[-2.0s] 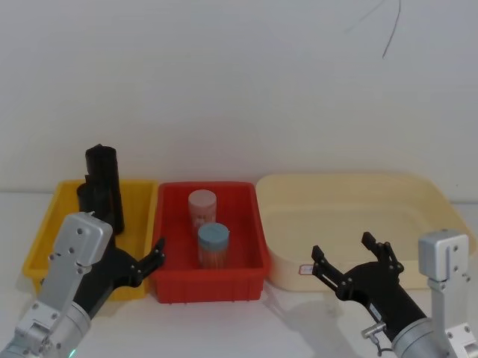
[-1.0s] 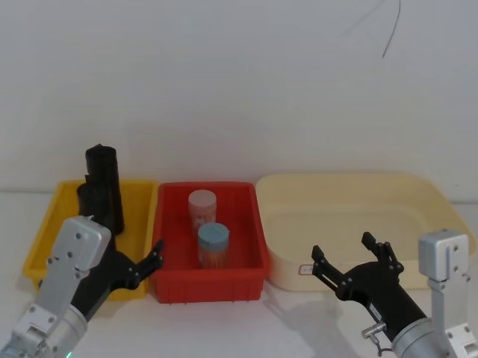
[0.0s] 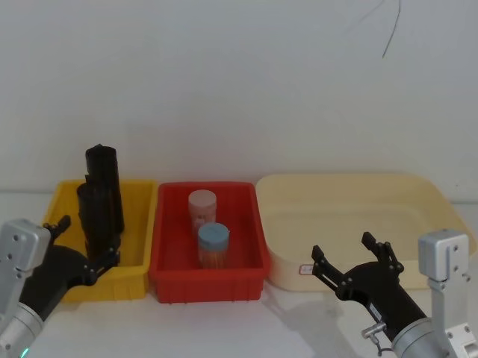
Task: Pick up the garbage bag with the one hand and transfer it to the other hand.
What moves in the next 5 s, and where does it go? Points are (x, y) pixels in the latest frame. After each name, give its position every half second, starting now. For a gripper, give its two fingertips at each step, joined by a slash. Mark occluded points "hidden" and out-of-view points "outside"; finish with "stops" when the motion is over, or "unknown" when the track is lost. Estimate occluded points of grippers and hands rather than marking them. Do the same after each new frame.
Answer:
black garbage bag roll: (98, 226) (98, 226) (98, 226) (99, 225) (104, 218) (116, 193) (146, 167) (184, 161) (224, 169) (263, 177) (270, 181)
robot's left gripper: (70, 217)/(118, 238) (58, 211)/(106, 227) (67, 202)/(112, 217) (89, 196)/(127, 210) (101, 192)/(123, 200) (115, 159)/(137, 169) (148, 129)/(169, 141) (195, 122)/(214, 136) (245, 133)/(260, 146) (274, 141)/(287, 153) (281, 145)/(294, 157)

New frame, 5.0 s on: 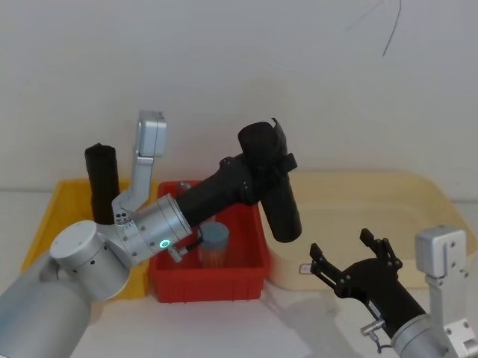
black garbage bag roll: (270, 181) (273, 183) (273, 183) (273, 183) (273, 183) (273, 183) (273, 183) (305, 195) (337, 207) (370, 219) (362, 220)
robot's left gripper: (281, 145)/(294, 157) (284, 146)/(296, 158) (284, 146)/(297, 158) (285, 146)/(297, 158) (284, 146)/(297, 158) (284, 146)/(297, 158) (284, 146)/(298, 159) (279, 142)/(302, 164) (278, 141)/(303, 165) (278, 141)/(303, 165) (274, 139)/(299, 163)
robot's right gripper: (312, 250)/(360, 234) (293, 246)/(338, 221) (276, 247)/(319, 216) (271, 240)/(312, 208) (264, 231)/(304, 200) (253, 219)/(287, 192) (259, 206)/(278, 192) (263, 200)/(283, 186) (304, 187)/(324, 175) (354, 183)/(379, 171) (361, 185)/(400, 165)

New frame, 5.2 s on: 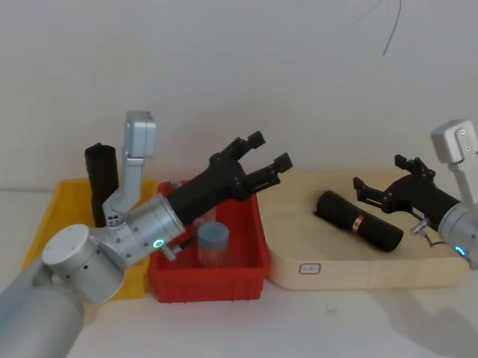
toothpick jar with blue lid: (213, 247) (213, 247) (213, 247) (213, 247) (213, 247) (213, 247) (213, 247) (213, 247) (213, 247) (213, 247) (235, 224)
robot's left gripper: (264, 134)/(290, 157) (206, 118)/(237, 139) (160, 112)/(194, 134) (147, 113)/(182, 137) (144, 113)/(178, 138) stops
robot's right gripper: (355, 183)/(394, 160) (319, 190)/(355, 163) (274, 202)/(306, 172) (235, 223)/(263, 189) (209, 246)/(233, 210) (201, 247)/(223, 211) (202, 245)/(224, 211) (209, 245)/(232, 213) (209, 250)/(231, 217) (204, 259)/(221, 228) (203, 250)/(217, 227)

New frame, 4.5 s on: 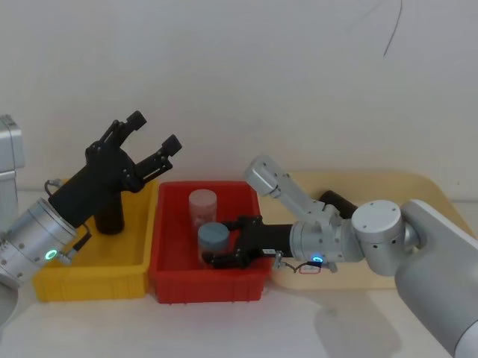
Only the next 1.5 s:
toothpick jar with blue lid: (213, 247) (235, 224) (257, 201) (279, 177)
robot's right gripper: (204, 259)/(221, 228) (203, 250)/(217, 227) (217, 215)/(234, 194) (267, 178)/(287, 159)

